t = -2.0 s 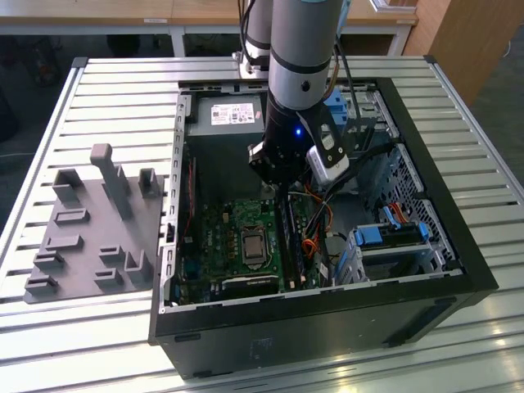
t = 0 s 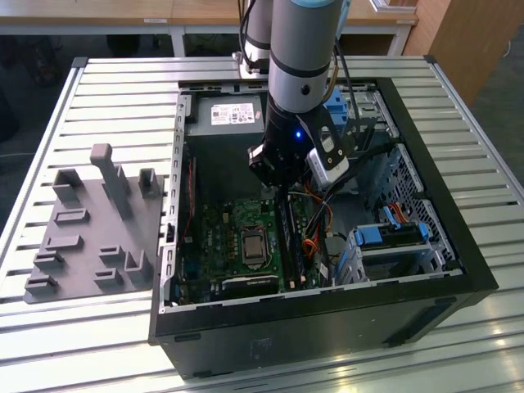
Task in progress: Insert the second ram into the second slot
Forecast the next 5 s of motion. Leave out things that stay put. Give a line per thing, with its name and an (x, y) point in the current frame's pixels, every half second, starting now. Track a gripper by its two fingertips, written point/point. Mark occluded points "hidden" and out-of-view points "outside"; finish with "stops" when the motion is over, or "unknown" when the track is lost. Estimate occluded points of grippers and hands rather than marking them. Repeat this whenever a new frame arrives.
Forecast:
black robot gripper: (278, 196)/(284, 196) (278, 197)/(284, 197) (278, 198)/(284, 198) (278, 199)/(283, 199) (278, 201)/(283, 201) (278, 202)/(284, 202) (278, 203)/(284, 203) (279, 205)/(284, 205) (279, 207)/(285, 207) stops

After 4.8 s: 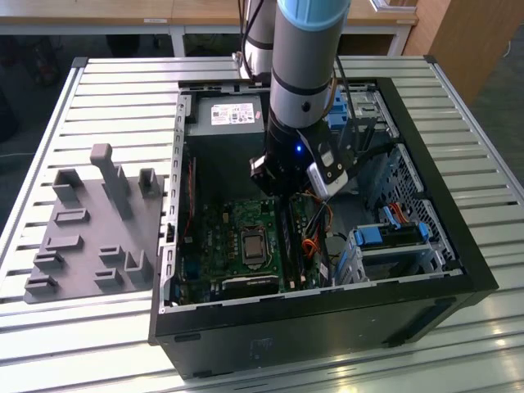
black robot gripper: (279, 209)/(285, 209) (279, 210)/(285, 210) (280, 211)/(285, 211) (280, 213)/(286, 213) (281, 216)/(286, 216) (281, 219)/(287, 219) (281, 221)/(287, 221) (282, 222)/(288, 222) (283, 224)/(289, 224) stops

